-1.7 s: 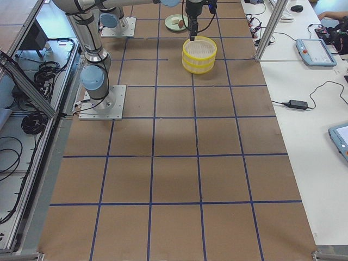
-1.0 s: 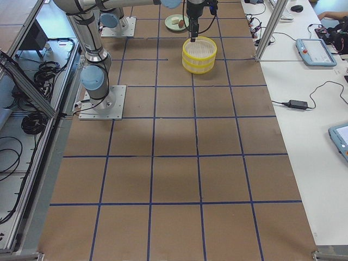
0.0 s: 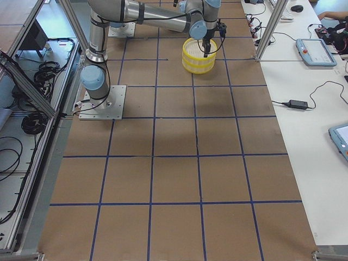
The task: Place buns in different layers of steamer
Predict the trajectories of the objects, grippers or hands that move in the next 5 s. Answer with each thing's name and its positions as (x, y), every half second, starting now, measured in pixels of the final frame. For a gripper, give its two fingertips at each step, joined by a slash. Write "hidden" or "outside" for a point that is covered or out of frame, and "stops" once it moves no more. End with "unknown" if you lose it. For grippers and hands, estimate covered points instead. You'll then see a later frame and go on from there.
yellow steamer layer: (200, 51) (200, 51) (200, 51) (199, 64) (198, 77) (197, 85) (198, 85) (198, 86) (199, 77) (201, 62) (202, 51)
robot's left gripper: outside/(174, 7) (175, 9)/(174, 15) (176, 15)/(175, 21) (172, 17)/(171, 23) (174, 17)/(174, 20) (182, 8)/(182, 9) (188, 11)/(188, 11) (199, 32)/(199, 33) (199, 42)/(202, 44) (200, 27)/(201, 34) (192, 8)/(190, 15)
robot's right gripper: (204, 47)/(205, 57) (202, 56)/(203, 64) (201, 61)/(201, 62) (198, 58)/(198, 58) (205, 82)/(205, 84) (206, 96)/(207, 97) (206, 96)/(207, 98) (206, 96)/(207, 97) (207, 95)/(207, 96) (207, 82)/(207, 83) (204, 59)/(205, 60)

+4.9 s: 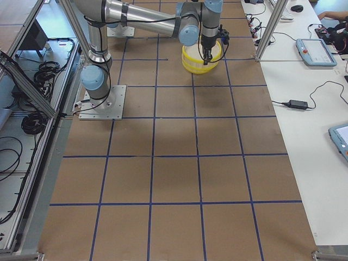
brown bun: hidden hidden hidden hidden hidden (188, 7) hidden hidden hidden hidden (201, 55)
robot's left gripper: (196, 11)/(194, 18) (185, 9)/(183, 16) (182, 15)/(180, 21) (181, 20)/(179, 25) (182, 21)/(182, 22) (185, 10)/(185, 10) (189, 8)/(189, 9) (192, 11)/(192, 11) (198, 28)/(198, 29) (199, 37)/(201, 39) (200, 30)/(201, 35)
robot's right gripper: (205, 64)/(205, 65) (204, 57)/(204, 58) (203, 59)/(203, 59) (202, 60)/(202, 61) (202, 60)/(202, 61) (201, 61)/(201, 61) (200, 61)/(200, 62) (201, 57)/(201, 61) (200, 47)/(200, 53) (187, 31)/(188, 41) (186, 30)/(187, 41)

